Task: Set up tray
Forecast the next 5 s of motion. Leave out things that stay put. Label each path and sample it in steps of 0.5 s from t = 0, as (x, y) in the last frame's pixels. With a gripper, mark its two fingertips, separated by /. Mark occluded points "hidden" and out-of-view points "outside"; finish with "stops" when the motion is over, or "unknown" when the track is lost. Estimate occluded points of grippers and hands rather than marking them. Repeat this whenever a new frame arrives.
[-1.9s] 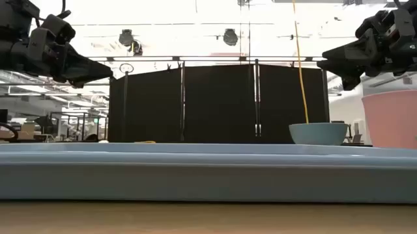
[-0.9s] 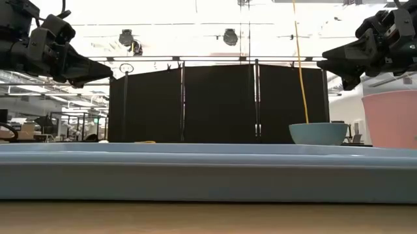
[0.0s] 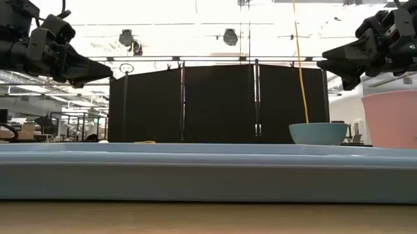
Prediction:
pink cup: (400, 135) (400, 135) (400, 135) (400, 135) (400, 135) (400, 135) (400, 135) (400, 135) (393, 133) (311, 85) (286, 92)
robot's left gripper: (113, 73)/(110, 70) (113, 73)/(110, 70) (113, 72)/(110, 69) (113, 72)/(110, 69) (113, 73)/(110, 70) (112, 79)/(109, 75) (111, 83)/(108, 81) stops
robot's right gripper: (325, 54)/(321, 62) (325, 54)/(321, 62) (325, 39)/(321, 48) (322, 41)/(319, 49) (321, 65)/(322, 72) (358, 55)/(363, 58) (385, 67)/(389, 68) (404, 94)/(410, 94) (395, 105)/(398, 106) (316, 74)/(316, 74) (296, 93)/(296, 93)

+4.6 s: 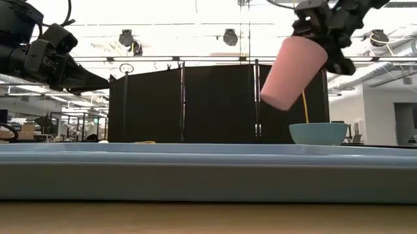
pink cup: (291, 73) (285, 97) (278, 121) (276, 128) (275, 128) (274, 128) (274, 128) (274, 128) (274, 128) (269, 128) (251, 128)
teal plate: hidden hidden hidden hidden hidden hidden hidden hidden hidden (410, 144) (374, 116)
blue-grey tray: (208, 172) (208, 172) (208, 172) (208, 172) (208, 172) (208, 172) (208, 172) (208, 172) (208, 172) (206, 172) (192, 172)
robot's right gripper: (304, 70)/(304, 70) (290, 93)/(290, 93) (286, 107)/(286, 107) (283, 106)/(287, 108) (274, 80)/(280, 86) (371, 41)/(373, 52) outside outside outside outside outside

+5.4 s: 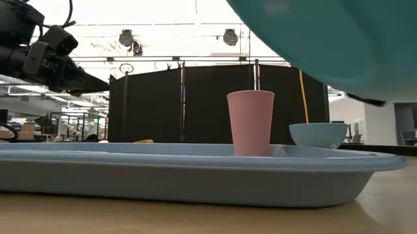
pink cup: (251, 128) (251, 128) (257, 127) (269, 127) (276, 127) stops
teal plate: (345, 39) (244, 65) (283, 72) (263, 99) (251, 125) (250, 138) stops
blue-grey tray: (192, 172) (192, 172) (203, 177) (209, 182) (212, 185) stops
robot's right gripper: (329, 66)/(329, 66) (253, 70)/(253, 70) (270, 98)/(270, 98) (292, 110)/(292, 110) (293, 108)/(294, 114) (291, 102)/(293, 113) (282, 54)/(284, 66) (311, 73)/(314, 74) (325, 81)/(326, 81) (343, 100)/(345, 100) (338, 105)/(347, 102)

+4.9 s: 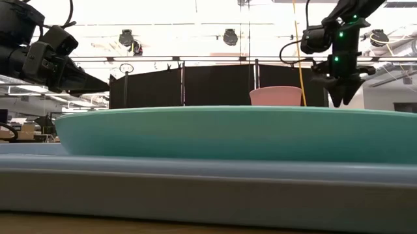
light blue bowl: hidden hidden hidden hidden hidden hidden hidden (220, 38) (230, 43) (242, 58) (241, 89)
robot's right gripper: (339, 104)/(347, 102) (339, 111)/(348, 108) (346, 122)/(355, 119) (348, 130)/(357, 128) (340, 129)/(343, 128) (299, 102)/(299, 102) (263, 11)/(263, 11) (234, 30)/(234, 30) (243, 68)/(243, 68) (245, 71)/(245, 71) (243, 89)/(243, 90)

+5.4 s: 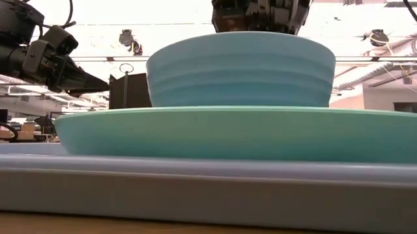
robot's left gripper: (109, 88)/(106, 85) (111, 87)/(109, 84) (77, 95)/(80, 88) outside/(12, 120) outside outside outside outside outside outside outside/(14, 117)
robot's right gripper: (242, 79)/(244, 84) outside (268, 9)/(269, 13) (287, 32)/(289, 33) (292, 33)/(293, 34) (291, 36)/(293, 36) stops

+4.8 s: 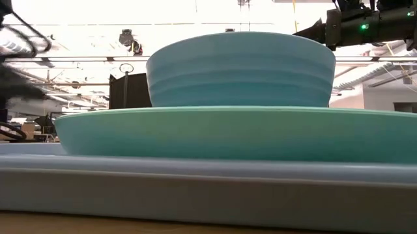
robot's left gripper: outside (47, 101)/(63, 99) (100, 110)/(110, 105) (102, 138)/(111, 133) (111, 151)/(120, 146) (121, 157)/(130, 151) (123, 162)/(130, 157) (137, 148)/(137, 148) (145, 119)/(145, 119) (104, 140)/(104, 140) (9, 144)/(9, 144)
robot's right gripper: (290, 37)/(291, 38) (290, 37)/(291, 38) (290, 35)/(292, 36) (291, 30)/(292, 31) stops

